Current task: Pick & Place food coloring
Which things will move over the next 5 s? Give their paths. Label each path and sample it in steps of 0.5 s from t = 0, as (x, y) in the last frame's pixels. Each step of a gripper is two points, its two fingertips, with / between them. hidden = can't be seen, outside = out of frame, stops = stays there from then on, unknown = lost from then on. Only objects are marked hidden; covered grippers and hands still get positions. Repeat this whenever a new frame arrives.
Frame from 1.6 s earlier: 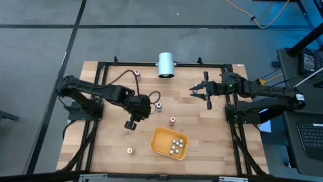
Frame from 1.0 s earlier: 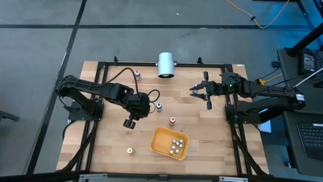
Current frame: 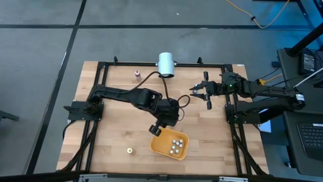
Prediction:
robot's left gripper: (172, 121)/(171, 124) (173, 122)/(172, 125) (174, 135)/(172, 138) (175, 139)/(173, 141) (175, 139)/(174, 141) (175, 139)/(174, 141) (175, 136)/(174, 139) stops

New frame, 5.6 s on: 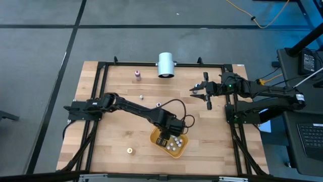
robot's left gripper: (170, 132)/(169, 136) (162, 116)/(161, 121) (147, 100)/(147, 105) (136, 84)/(136, 89) (138, 88)/(137, 93) (142, 97)/(141, 102) (145, 102)/(145, 107) (147, 104)/(147, 110) stops

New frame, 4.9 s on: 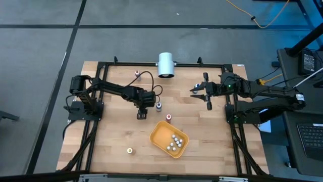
small red food coloring bottle: hidden hidden hidden (142, 107) (133, 105) (136, 110) (152, 120) (164, 128) (166, 134) (168, 138) hidden
robot's left gripper: (147, 106)/(147, 111) (147, 106)/(147, 111) (146, 109)/(146, 111) (143, 107)/(143, 109) (134, 104)/(134, 106) (136, 109)/(135, 111) (157, 120)/(156, 123) (165, 126)/(165, 129) (168, 134)/(167, 136) (169, 137)/(168, 140) (171, 135)/(171, 138)

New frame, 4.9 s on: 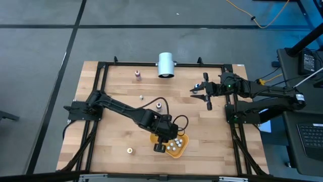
robot's left gripper: (171, 136)/(170, 138) (171, 137)/(170, 139) (171, 138)/(171, 140) (172, 139)/(172, 141) (174, 140)/(173, 142) (173, 141)/(172, 144) (172, 140)/(171, 144) (169, 138)/(168, 142) (163, 125)/(162, 129) (148, 104)/(147, 108) (135, 89)/(135, 93)

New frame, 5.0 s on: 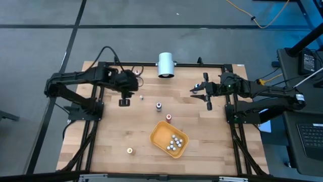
robot's left gripper: (135, 89)/(135, 93) (135, 89)/(134, 93) (139, 89)/(140, 95) (142, 93)/(143, 99) (142, 91)/(142, 96) (141, 95)/(141, 100) (143, 95)/(143, 100) (143, 94)/(143, 99) (143, 97)/(143, 98) (145, 96)/(145, 98) (143, 99)/(144, 101)

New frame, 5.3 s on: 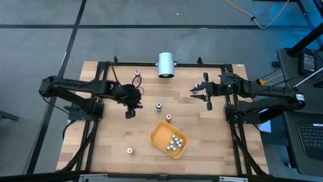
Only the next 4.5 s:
small green food coloring bottle: (140, 105) (146, 111) (161, 120) (168, 124) hidden hidden hidden hidden hidden hidden
robot's left gripper: (142, 105)/(142, 107) (149, 110)/(149, 113) (163, 118)/(163, 120) (172, 125)/(172, 128) (172, 136)/(171, 138) (170, 135)/(169, 138) (171, 137)/(171, 139) (172, 138)/(171, 140) (173, 140)/(173, 143) (173, 141)/(172, 143)

